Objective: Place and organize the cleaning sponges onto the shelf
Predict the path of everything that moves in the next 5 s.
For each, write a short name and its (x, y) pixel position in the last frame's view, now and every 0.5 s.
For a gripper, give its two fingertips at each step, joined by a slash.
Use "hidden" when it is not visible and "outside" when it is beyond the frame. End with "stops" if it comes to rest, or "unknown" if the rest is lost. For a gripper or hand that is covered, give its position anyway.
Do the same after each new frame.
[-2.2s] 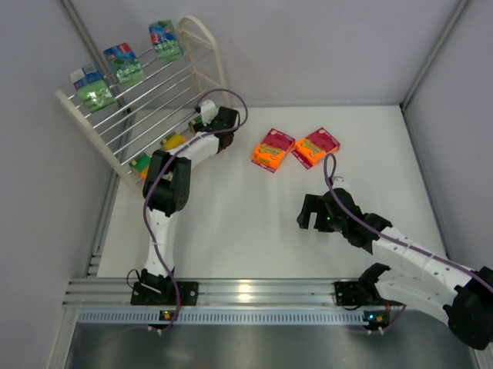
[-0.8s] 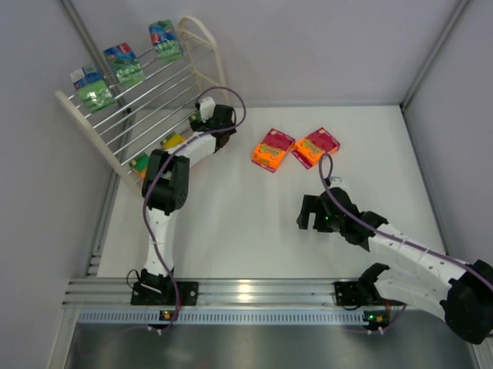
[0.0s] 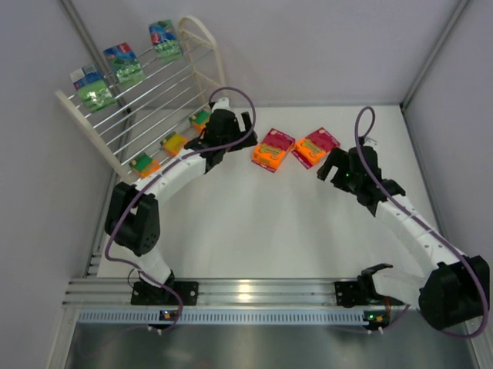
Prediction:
orange sponge in pink box: (273, 150) (273, 150) (273, 150) (273, 150) (272, 149) (270, 146) (256, 131) (225, 120) (201, 115) (200, 110) (200, 106)
robot's left gripper: (233, 141)/(256, 136) (247, 146)/(269, 146) (243, 137)/(263, 138) (248, 138)/(264, 139) (250, 140)/(263, 141) (258, 140)/(258, 140) (241, 130)/(241, 130) (206, 122)/(206, 122) (179, 113)/(179, 113) (178, 109)/(178, 109) (178, 105)/(178, 105)
robot's right gripper: (320, 171)/(343, 181) (325, 166)/(348, 178) (323, 183)/(345, 194) (319, 183)/(341, 194) (319, 183)/(341, 194) (319, 184)/(340, 195) (318, 190)/(338, 200) (315, 190)/(335, 200) stops

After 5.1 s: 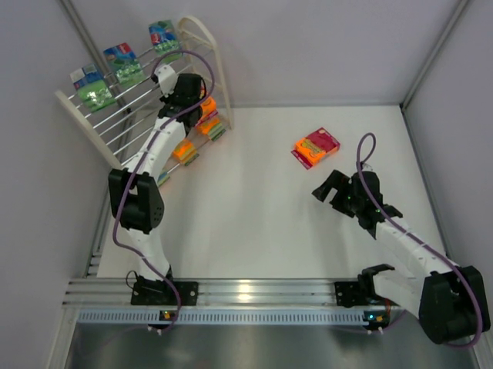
orange sponge in pink box: (200, 105) (203, 102) (205, 99) (202, 99) (198, 99) (196, 97) (193, 96) stops
robot's left gripper: (178, 105)/(178, 105) (174, 109)/(184, 101) (172, 108)/(190, 94) (202, 109)/(223, 101) (214, 114)/(232, 109) (213, 107)/(229, 102) (207, 107)/(223, 103) (204, 104)/(220, 100) (214, 115)/(240, 113) (220, 147)/(246, 147) (219, 153)/(244, 152)
robot's right gripper: (314, 192)/(334, 202) (314, 190)/(333, 201) (313, 190)/(332, 200) (313, 192)/(332, 202) (313, 192)/(332, 202) (313, 194)/(332, 205) (312, 195)/(332, 206) (313, 190)/(333, 201) (323, 153)/(342, 168) (328, 144)/(345, 158) (325, 140)/(338, 152)

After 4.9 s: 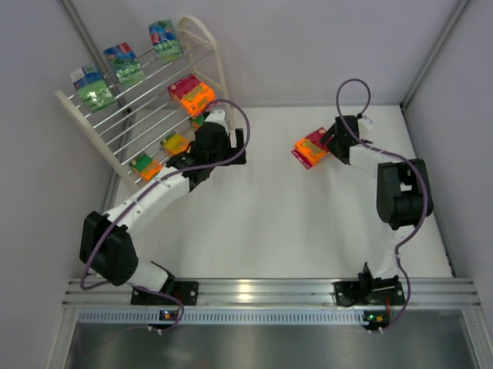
orange sponge in pink box: (316, 148) (314, 146) (313, 145) (292, 169) (268, 197) (261, 209) (258, 213) (255, 216) (253, 216) (253, 216) (229, 195)
robot's left gripper: (219, 153)/(245, 152) (214, 155)/(240, 153) (213, 157)/(238, 154) (229, 161)/(251, 160) (231, 192)/(252, 191) (228, 206)/(248, 204) (228, 208)/(247, 205) (232, 214)/(250, 213) (231, 215)/(249, 214) (237, 214)/(246, 213) (215, 185)/(223, 182)
robot's right gripper: (325, 141)/(339, 153) (325, 146)/(336, 154) (326, 145)/(329, 147) (305, 162)/(309, 163) (279, 193)/(283, 193) (264, 203)/(270, 203) (259, 199)/(278, 199) (298, 185)/(322, 193) (309, 191)/(333, 201) (308, 194)/(331, 204) (304, 203)/(327, 212)

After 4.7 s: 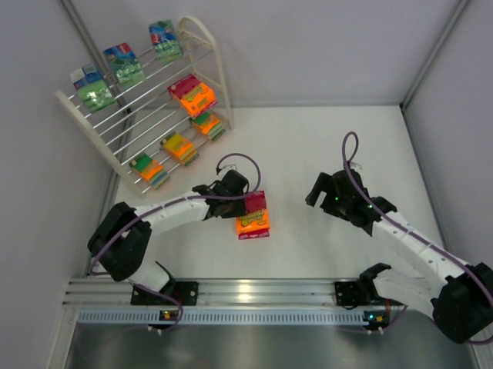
orange sponge in pink box: (252, 214) (213, 182) (174, 150) (157, 136) (157, 134) (157, 134) (158, 133) (158, 133) (157, 132) (154, 130) (151, 127)
robot's left gripper: (236, 213)/(245, 212) (192, 164)/(199, 160) (150, 145)/(157, 140) (136, 140)/(143, 135) (134, 141)/(145, 132) (130, 141)/(149, 126) (139, 147)/(158, 134) (146, 156)/(163, 145) (143, 158)/(161, 148) (143, 155)/(160, 147) (140, 150)/(157, 142)
robot's right gripper: (308, 198)/(331, 208) (302, 203)/(325, 213) (299, 204)/(321, 214) (296, 204)/(317, 214) (296, 203)/(316, 212) (295, 202)/(316, 212) (294, 204)/(314, 213) (293, 205)/(314, 214) stops

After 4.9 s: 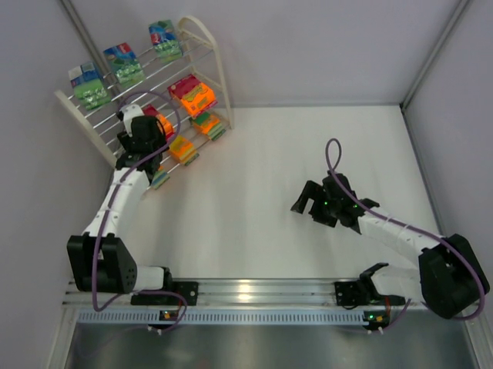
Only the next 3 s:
robot's left gripper: (139, 151)/(157, 142) (140, 148)/(157, 139) (138, 145)/(157, 136) (148, 150)/(174, 142) (169, 171)/(195, 170) (173, 193)/(197, 192) (172, 194)/(197, 192)
robot's right gripper: (292, 208)/(313, 218) (292, 208)/(313, 218) (293, 206)/(314, 214) (304, 183)/(328, 188) (329, 175)/(355, 177) (333, 193)/(355, 194) (335, 195)/(357, 196)

